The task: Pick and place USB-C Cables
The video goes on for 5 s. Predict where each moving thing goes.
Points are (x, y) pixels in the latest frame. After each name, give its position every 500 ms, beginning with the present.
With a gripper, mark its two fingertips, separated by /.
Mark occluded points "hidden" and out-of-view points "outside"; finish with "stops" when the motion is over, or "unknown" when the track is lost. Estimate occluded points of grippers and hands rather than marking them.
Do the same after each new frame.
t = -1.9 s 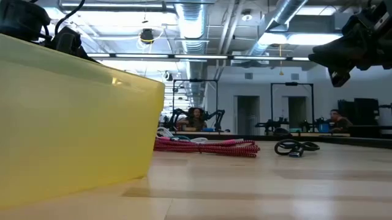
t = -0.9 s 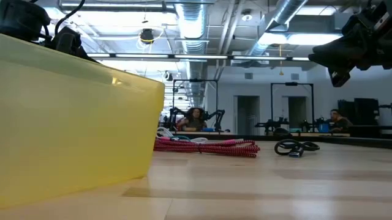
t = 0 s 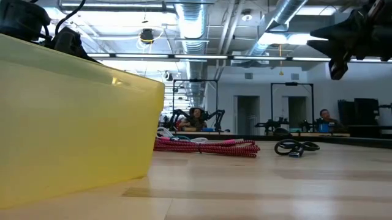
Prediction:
robot's left gripper: (112, 81)/(112, 74) (113, 76)/(114, 65) (112, 33)/(109, 17) (105, 12)/outside (100, 29)/(96, 11) (102, 33)/(100, 18) (112, 23)/(108, 6) (122, 42)/(118, 27) (121, 40)/(117, 26) (139, 60)/(136, 50) (145, 111)/(143, 111)
robot's right gripper: (308, 32)/(305, 41) (305, 37)/(302, 45) outside outside (292, 64)/(288, 67) (312, 128)/(292, 123) (306, 129)/(286, 124) (297, 129)/(280, 123) (290, 127)/(274, 123) (271, 122)/(258, 119) (258, 116)/(248, 114)

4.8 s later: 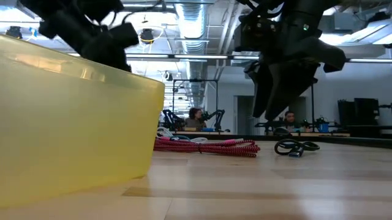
teal braided cable: (160, 141) (160, 141) hidden hidden (127, 68) hidden hidden hidden hidden hidden hidden
robot's left gripper: (144, 94)/(142, 91) (147, 129)/(144, 131) (147, 149)/(145, 151) (145, 150)/(145, 150) (141, 99)/(141, 99) outside outside outside outside outside outside
robot's right gripper: (265, 120)/(253, 117) (254, 114)/(245, 113) (250, 113)/(242, 112) (243, 109)/(236, 109) (223, 69)/(221, 76) outside outside outside outside outside outside

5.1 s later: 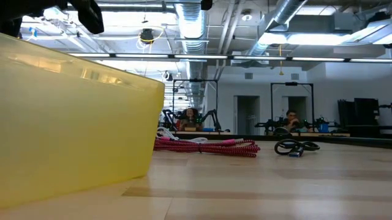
teal braided cable: hidden (91, 1) (93, 1) (95, 2) (98, 2) (101, 3) hidden (115, 1) (62, 15) (60, 55) (62, 81)
robot's left gripper: outside outside outside outside outside outside outside (102, 32)/(100, 24) (101, 39)/(99, 33) stops
robot's right gripper: outside outside outside outside outside outside outside outside outside (45, 44)/(45, 44) (52, 65)/(52, 66)

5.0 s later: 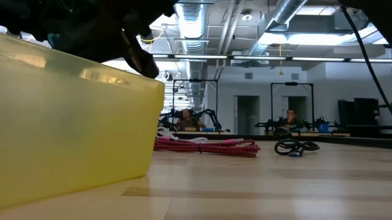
teal braided cable: (62, 81) (67, 107) (71, 134) (75, 155) stops
pink braided cable: (201, 147) (201, 147) (201, 147) (201, 147) (201, 147) (201, 147) (201, 147) (201, 147) (201, 147) (200, 147) (195, 122)
translucent yellow bin: (73, 120) (77, 120) (81, 121) stops
robot's left gripper: (101, 38)/(99, 33) (101, 41)/(99, 35) (101, 40)/(99, 35) (101, 40)/(99, 35) (100, 43)/(98, 37) (111, 42)/(104, 25) (148, 37)/(141, 23) (179, 85)/(172, 76) (182, 140)/(174, 141) (174, 154)/(172, 155) (179, 125)/(179, 125)
robot's right gripper: (52, 65)/(52, 66) (33, 101)/(39, 105) (29, 97)/(45, 107) (36, 50)/(64, 77) outside/(191, 13) outside outside outside outside outside outside

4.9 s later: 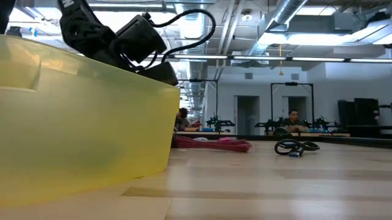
pink braided cable: (198, 144) (181, 32) hidden hidden hidden hidden hidden hidden hidden hidden hidden
robot's left gripper: (176, 141)/(176, 141) (168, 39)/(168, 39) outside outside outside outside outside outside outside outside (174, 6)/outside
robot's right gripper: outside outside (294, 0)/(299, 11) outside outside outside outside outside outside outside outside

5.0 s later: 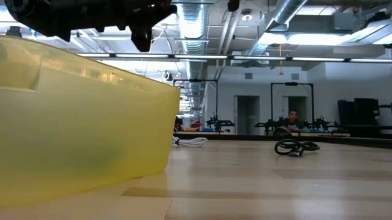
pink braided cable: hidden (190, 1) hidden (56, 2) (91, 32) (115, 60) (111, 84) (113, 153) stops
robot's left gripper: (174, 6)/outside (154, 24)/(148, 7) (124, 16)/(120, 0) (116, 27)/(113, 13) (116, 31)/(114, 18) (116, 33)/(114, 19) (115, 36)/(114, 24) (115, 37)/(114, 25) (125, 33)/(124, 21) (149, 56)/(149, 50) (173, 81)/(173, 81)
robot's right gripper: outside outside outside outside (87, 23)/(88, 25) (108, 57)/(109, 58) (103, 75)/(107, 79) (96, 67)/(111, 84) outside outside outside

